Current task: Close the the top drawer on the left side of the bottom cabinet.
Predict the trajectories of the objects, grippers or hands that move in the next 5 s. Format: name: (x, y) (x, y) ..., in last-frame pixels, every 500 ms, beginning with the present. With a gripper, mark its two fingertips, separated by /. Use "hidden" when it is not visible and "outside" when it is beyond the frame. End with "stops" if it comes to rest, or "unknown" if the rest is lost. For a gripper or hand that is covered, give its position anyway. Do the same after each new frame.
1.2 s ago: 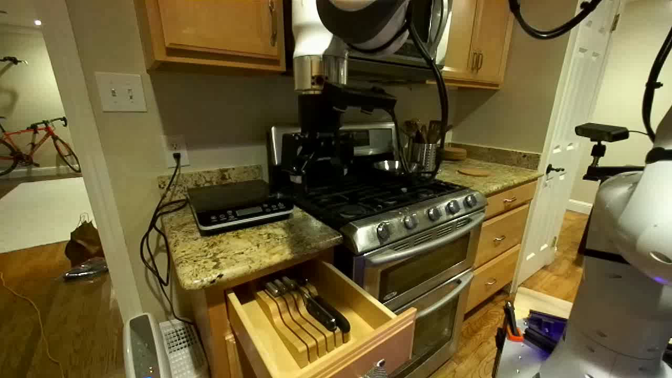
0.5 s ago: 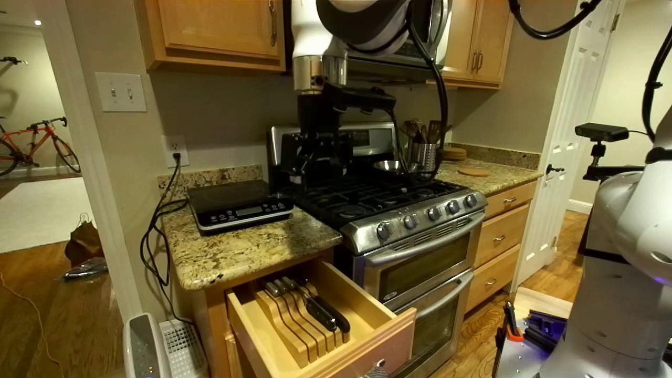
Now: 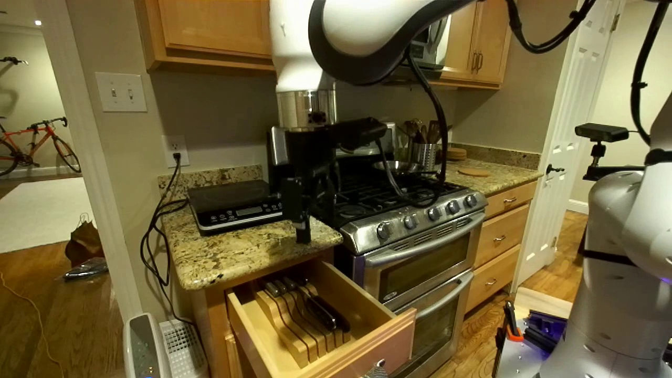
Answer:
wooden drawer: (318, 331) (318, 331) (318, 331) (318, 331) (318, 331) (318, 331) (317, 330) (310, 325) (300, 320) (297, 317) (296, 316)
gray striped towel: (372, 377) (372, 377) (372, 377) (372, 377) (372, 377) (372, 377) (370, 377) (349, 376) (330, 371) (322, 364) (320, 363)
black robot gripper: (302, 242)/(304, 225) (309, 266)/(309, 250) (315, 290)/(313, 276) (326, 335)/(324, 326) (328, 356)/(328, 350) (330, 377)/(331, 374) (327, 377)/(331, 373) (321, 355)/(328, 348) (310, 323)/(317, 317) (313, 319)/(318, 315) (317, 318)/(322, 315)

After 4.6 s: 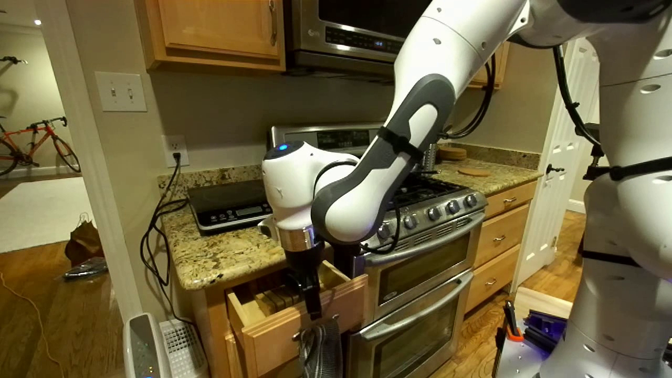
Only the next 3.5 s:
wooden drawer: (296, 316) (296, 316) (296, 316) (296, 316) (292, 312) (286, 307) (280, 301) (279, 300)
gray striped towel: (320, 363) (320, 363) (320, 363) (320, 363) (313, 357) (303, 347) (295, 339) (293, 338)
black robot gripper: (314, 319)/(319, 316) (317, 318)/(322, 315) (320, 316)/(326, 315) (323, 315)/(328, 314) (316, 305)/(322, 304) (311, 291)/(316, 290) (304, 285)/(311, 283) (298, 299)/(318, 294)

